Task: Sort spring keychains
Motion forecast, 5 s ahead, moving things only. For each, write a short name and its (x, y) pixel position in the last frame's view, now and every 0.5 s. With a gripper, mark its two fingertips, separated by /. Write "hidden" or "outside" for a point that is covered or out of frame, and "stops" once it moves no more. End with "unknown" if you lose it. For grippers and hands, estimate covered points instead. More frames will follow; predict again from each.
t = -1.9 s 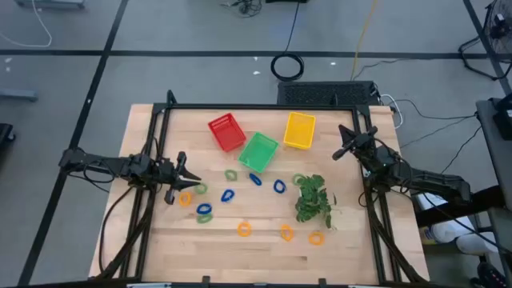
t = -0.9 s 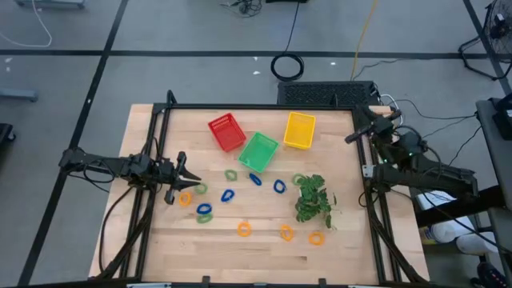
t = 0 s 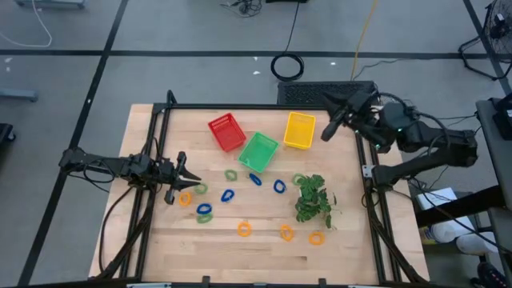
robot's right gripper: (318, 95)/(320, 93) (307, 148)/(308, 145) (332, 220)/(330, 209) (353, 264)/(346, 251) (351, 273)/(345, 261) (333, 264)/(329, 252) (328, 255)/(325, 244) (322, 247)/(318, 238) (318, 249)/(314, 240) (320, 249)/(316, 242) (321, 248)/(318, 242)

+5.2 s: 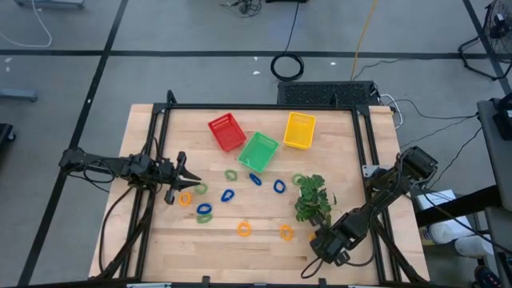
orange spring keychain: (315, 238) (315, 238) (320, 235) (322, 218) (317, 178) (311, 141) hidden hidden hidden hidden hidden
robot's right gripper: (320, 246)/(318, 244) (320, 248)/(320, 248) (325, 246)/(325, 246) (323, 224)/(323, 224) (319, 184)/(319, 184) (315, 146)/(315, 146) (309, 124)/(309, 124) (301, 119)/(301, 119) (297, 126)/(297, 126) (297, 136)/(297, 136) (297, 136)/(297, 133)

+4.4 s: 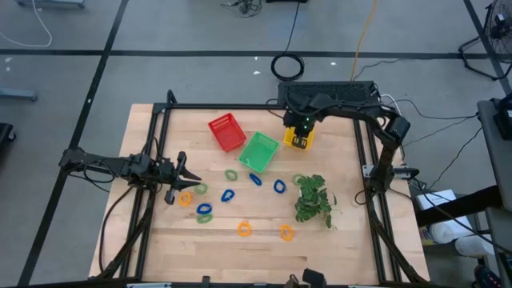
robot's right gripper: (297, 134)/(297, 134) (297, 136)/(297, 133) (301, 140)/(302, 134) (298, 131)/(299, 123) (289, 130)/(289, 121) (286, 157)/(286, 147) (291, 191)/(289, 180) (290, 206)/(287, 196) (285, 218)/(281, 209) (287, 225)/(283, 216) (284, 230)/(280, 222)

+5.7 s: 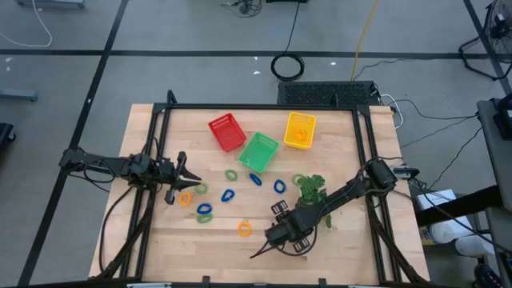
orange spring keychain: hidden hidden hidden (283, 217) (279, 200) (277, 176) (284, 146) hidden (305, 115) (301, 127) hidden
robot's right gripper: (287, 230)/(282, 223) (283, 228)/(282, 227) (283, 222)/(283, 222) (281, 206)/(281, 206) (285, 191)/(285, 191) (284, 174)/(284, 174) (293, 135)/(293, 135) (307, 108)/(307, 108) (311, 102)/(311, 102) (307, 124)/(307, 124) (302, 131)/(302, 131)

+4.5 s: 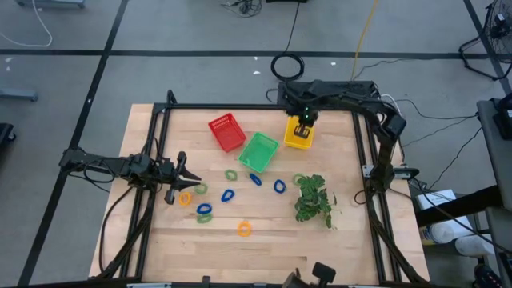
robot's left gripper: (202, 181)/(201, 184) (202, 181)/(201, 184) (202, 181)/(201, 184) (202, 181)/(201, 184) (202, 181)/(201, 184) (202, 179)/(201, 183) (202, 179)/(201, 182) (201, 177)/(200, 180) (191, 148)/(189, 164) (197, 143)/(196, 161) (194, 159)/(193, 174)
robot's right gripper: (307, 124)/(307, 124) (302, 131)/(302, 131) (302, 131)/(303, 126) (301, 130)/(303, 122) (299, 124)/(302, 115) (286, 126)/(289, 116) (262, 152)/(266, 142) (245, 166)/(249, 155) (246, 161)/(249, 150) (249, 155)/(251, 143) (250, 136)/(253, 122)

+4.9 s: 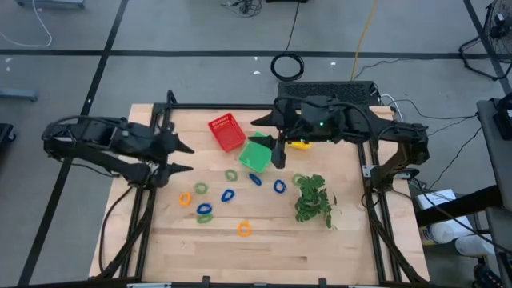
orange spring keychain: (185, 198) (185, 198) (185, 198) (185, 198) hidden hidden hidden hidden hidden hidden (217, 181)
robot's left gripper: (195, 154)/(194, 170) (179, 167)/(178, 181) (177, 174)/(176, 188) (181, 185)/(179, 198) (182, 187)/(182, 200) (183, 184)/(185, 197) (185, 187)/(188, 199) (188, 194)/(189, 196) (194, 197)/(194, 197) (210, 195)/(210, 196) (224, 174)/(224, 174)
robot's right gripper: (249, 137)/(252, 123) (250, 135)/(252, 122) (250, 135)/(252, 121) (251, 135)/(253, 120) (250, 134)/(253, 120) (251, 135)/(253, 120) (251, 134)/(253, 120) (250, 134)/(252, 119) (253, 132)/(255, 118) (273, 118)/(276, 104) (275, 125)/(277, 110)

